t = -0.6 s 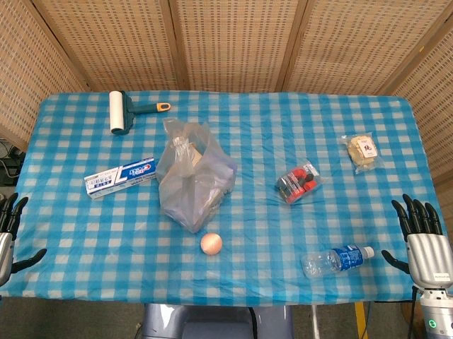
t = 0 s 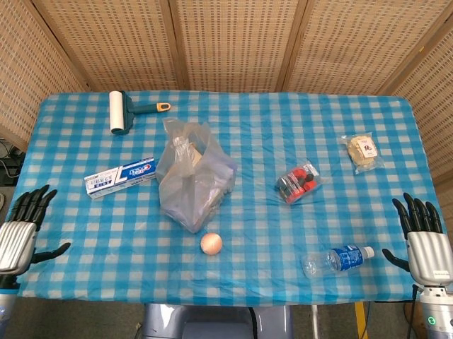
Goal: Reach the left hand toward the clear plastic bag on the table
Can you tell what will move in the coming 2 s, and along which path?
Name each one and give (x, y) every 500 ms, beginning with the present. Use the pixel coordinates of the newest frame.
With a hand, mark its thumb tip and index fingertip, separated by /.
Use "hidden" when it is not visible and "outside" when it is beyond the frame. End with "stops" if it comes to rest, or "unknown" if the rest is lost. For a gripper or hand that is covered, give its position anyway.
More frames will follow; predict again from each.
left robot hand: (70, 244)/(57, 190) (161, 225)/(166, 162) (203, 220)/(212, 154) (224, 204)/(228, 151) (239, 179)/(246, 157)
right robot hand: (383, 250)/(393, 199) (391, 244)/(405, 194) stops

